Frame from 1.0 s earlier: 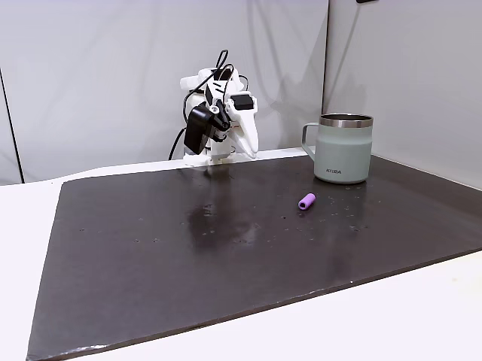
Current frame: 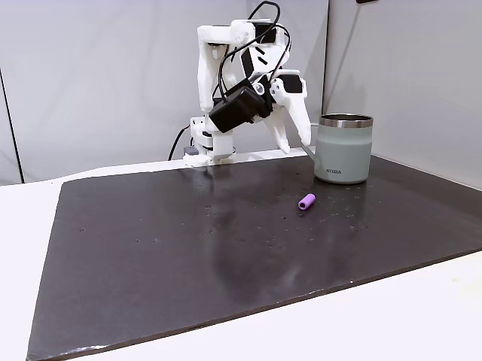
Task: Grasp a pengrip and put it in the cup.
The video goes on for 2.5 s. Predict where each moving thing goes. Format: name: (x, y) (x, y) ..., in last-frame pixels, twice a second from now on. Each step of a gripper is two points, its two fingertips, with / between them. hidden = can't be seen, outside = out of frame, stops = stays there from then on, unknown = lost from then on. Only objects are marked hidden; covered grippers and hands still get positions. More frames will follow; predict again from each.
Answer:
purple pengrip: (307, 202) (307, 202) (307, 202) (302, 184) (322, 108) (343, 81)
white robot gripper: (287, 153)/(307, 145) (291, 190)/(317, 192) (296, 202)/(317, 207) (298, 185)/(309, 187) (316, 109)/(329, 109) (338, 83)/(350, 81)

